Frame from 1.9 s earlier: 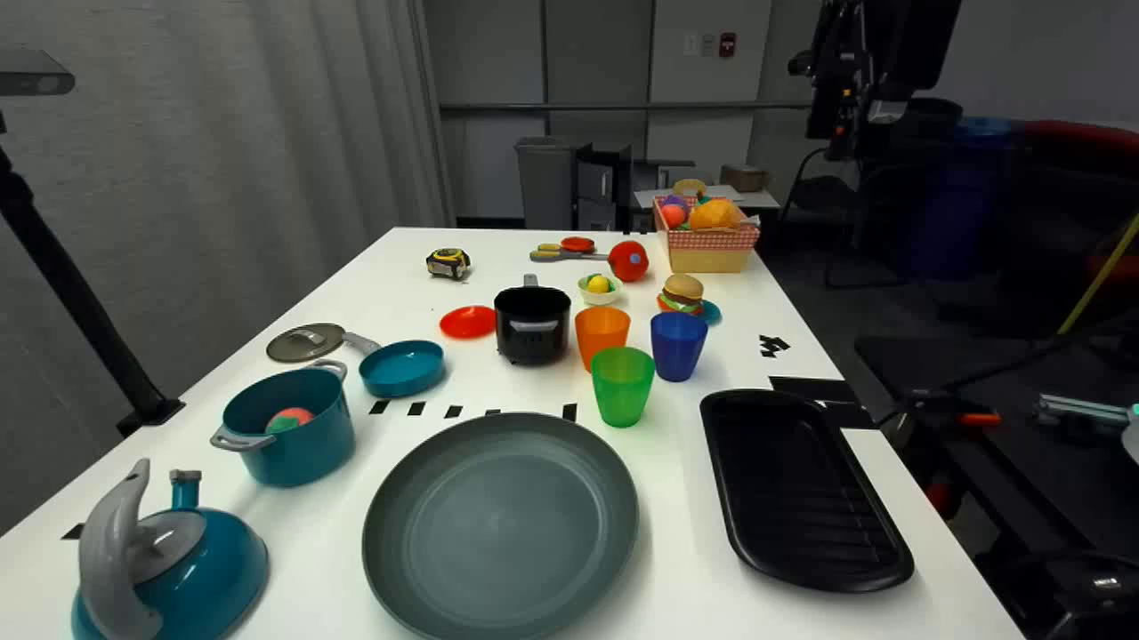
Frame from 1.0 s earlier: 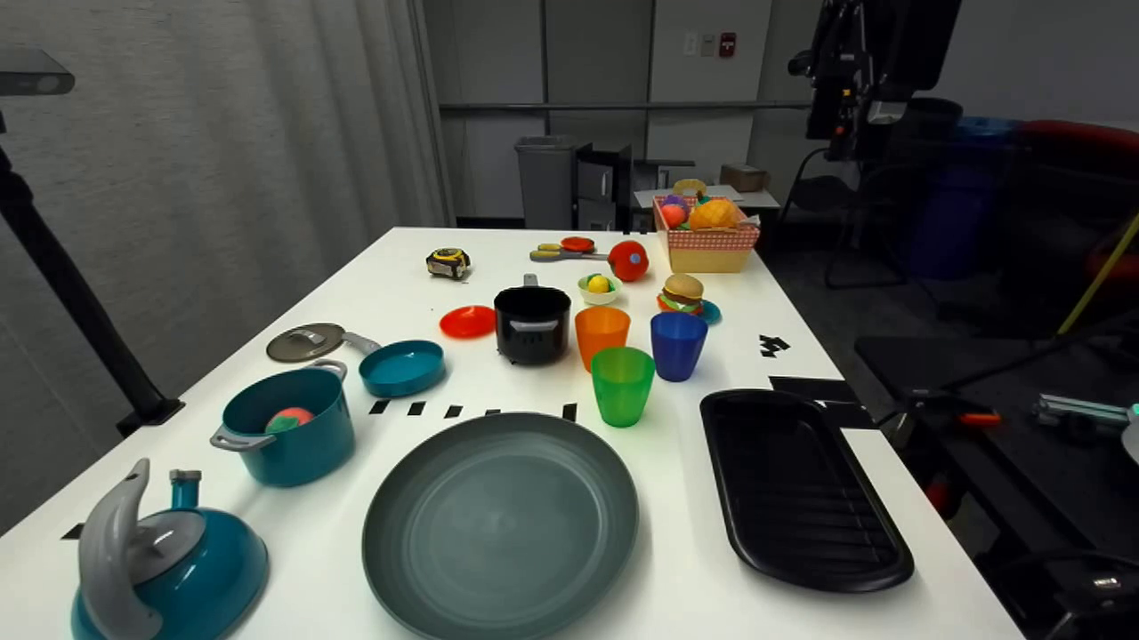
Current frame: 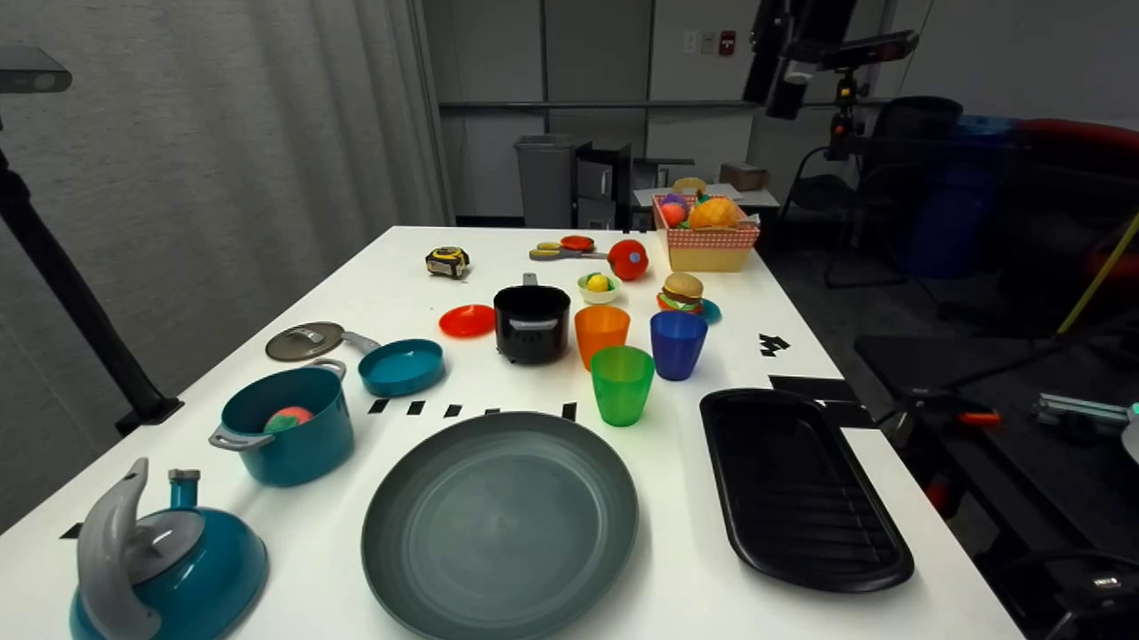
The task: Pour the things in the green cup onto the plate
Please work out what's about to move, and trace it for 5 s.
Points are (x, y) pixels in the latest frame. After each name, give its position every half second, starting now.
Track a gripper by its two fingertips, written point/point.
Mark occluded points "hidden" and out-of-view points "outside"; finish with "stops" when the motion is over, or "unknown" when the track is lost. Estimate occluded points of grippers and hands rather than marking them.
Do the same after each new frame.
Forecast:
gripper: (754, 105)/(778, 119) (664, 74)/(667, 86) (660, 77)/(663, 90) (676, 133)/(686, 152) (700, 194)/(715, 220) (702, 201)/(718, 227) (699, 264)/(718, 301) (675, 316)/(693, 360) (647, 338)/(658, 385) (623, 349)/(631, 396) (608, 360)/(614, 397)

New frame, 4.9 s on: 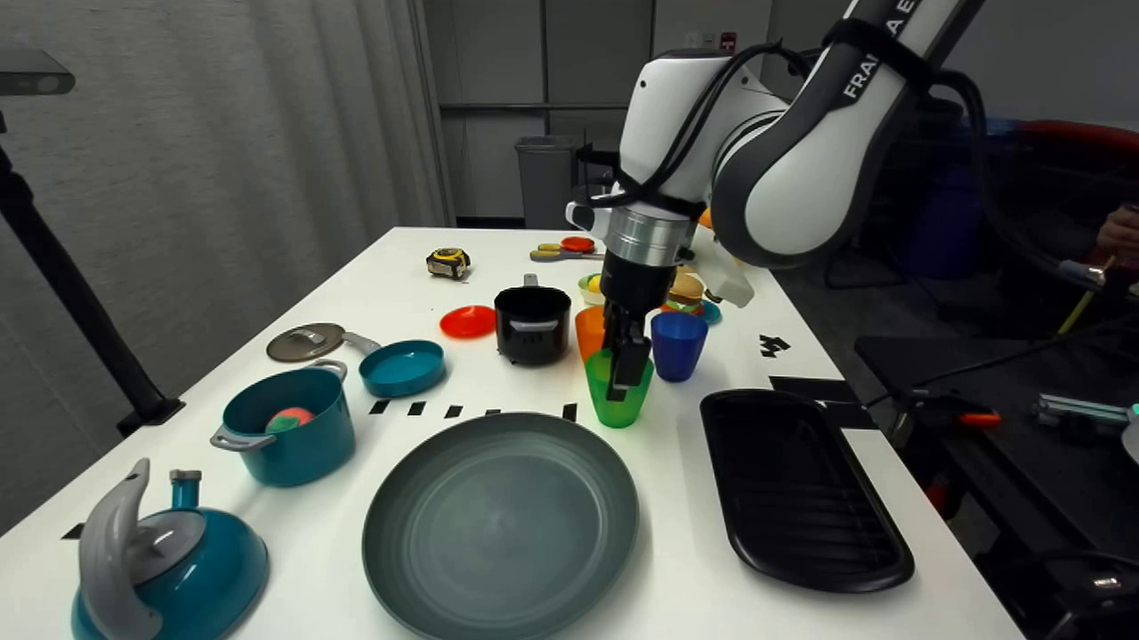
green plastic cup: (619, 388) (605, 357) (591, 327) (578, 300) (572, 314) (568, 318) (556, 318) (557, 318) (555, 321) (501, 358) (440, 384)
yellow toy fry: hidden hidden hidden hidden (580, 319) (571, 324) (556, 323) (557, 324) (555, 328) (499, 364) (428, 398)
yellow toy fry: hidden hidden hidden hidden hidden (571, 328) (556, 328) (557, 329) (555, 334) (497, 372) (435, 404)
yellow toy fry: hidden hidden hidden hidden hidden hidden hidden hidden hidden (482, 391) (451, 401)
gripper: (609, 360)/(615, 398) (609, 348)/(621, 382) (587, 299)/(612, 330) (555, 279)/(597, 310) (543, 300)/(603, 328) (528, 310)/(593, 333) (518, 309)/(584, 333) (521, 310)/(586, 334) (520, 312)/(586, 336) (464, 348)/(537, 370) (392, 391)/(474, 398)

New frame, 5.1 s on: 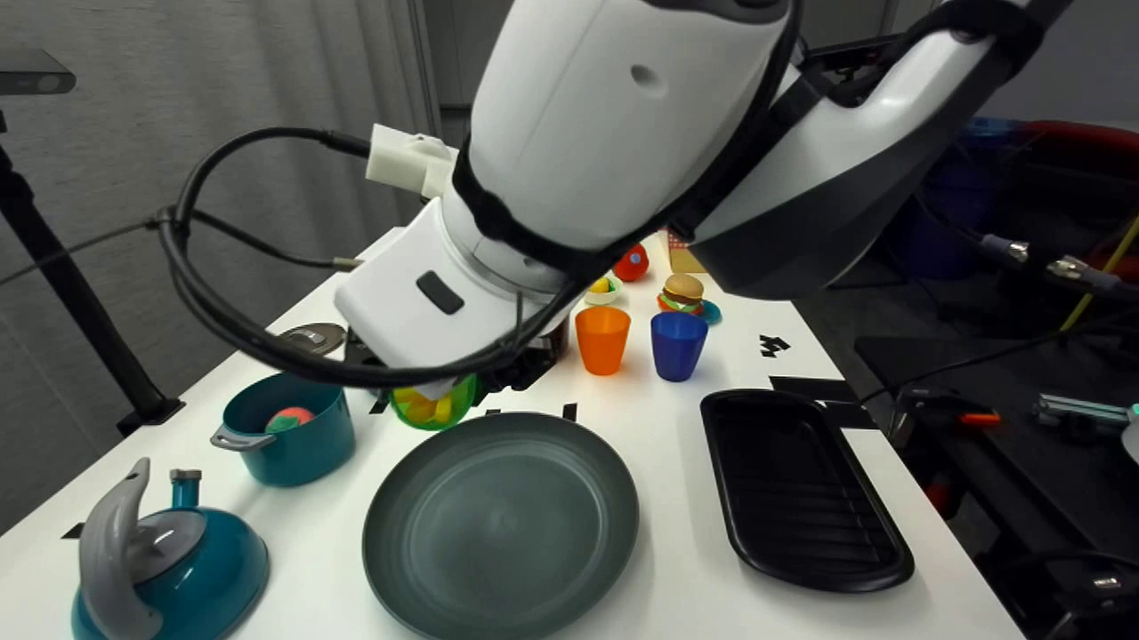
green plastic cup: (432, 386) (392, 341) (379, 311) (394, 290) (408, 268) (421, 250) (423, 244) (450, 248) (462, 260) (470, 277) (480, 310)
yellow toy fry: (418, 402) hidden (365, 297) (413, 389) (461, 481) (499, 556) (494, 564) stops
yellow toy fry: (427, 407) hidden hidden hidden hidden hidden (493, 594) stops
yellow toy fry: (443, 404) hidden hidden hidden hidden hidden (416, 560) (441, 547) stops
gripper: (384, 392)/(467, 397) (334, 363)/(419, 355) (338, 331)/(421, 319) (409, 325)/(479, 314) (398, 285)/(466, 283) (387, 271)/(456, 273) (389, 266)/(458, 270) (408, 247)/(477, 268) (408, 239)/(475, 282) (450, 258)/(500, 307) (491, 294)/(521, 343)

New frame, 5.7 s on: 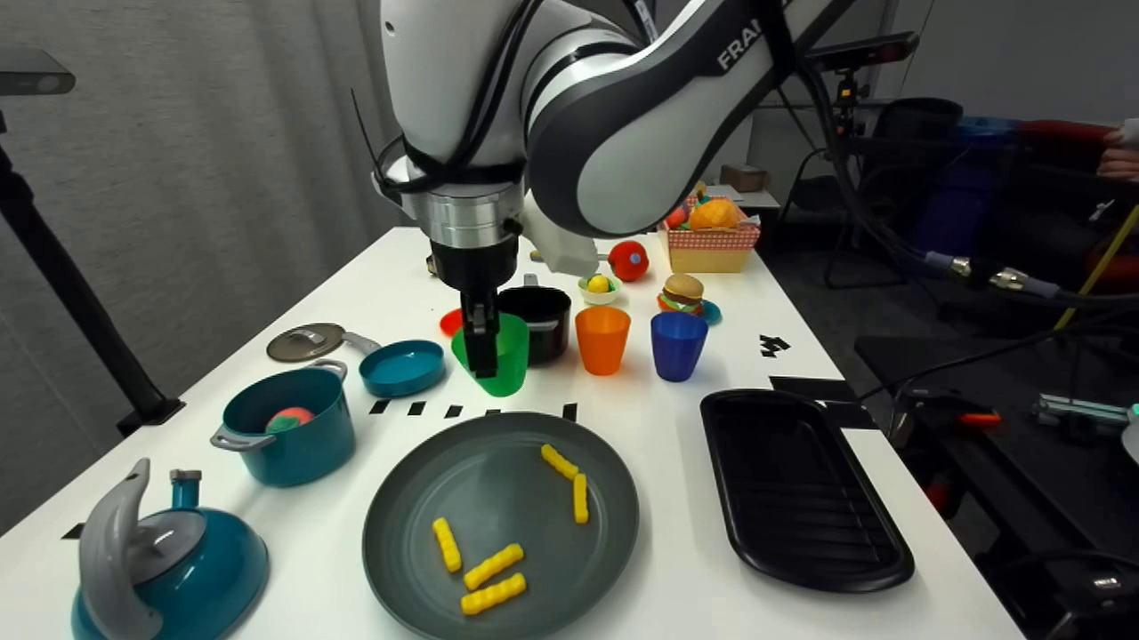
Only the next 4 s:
green plastic cup: (493, 354) (464, 367) (463, 382) (463, 382) (464, 382) (474, 392) stops
gripper: (486, 327)/(487, 373) (465, 338)/(453, 381) (464, 351)/(448, 394) (463, 353)/(445, 396) (467, 343)/(444, 398) (467, 343)/(444, 397) (456, 325)/(432, 380) (432, 299)/(403, 358) (430, 276)/(406, 346)

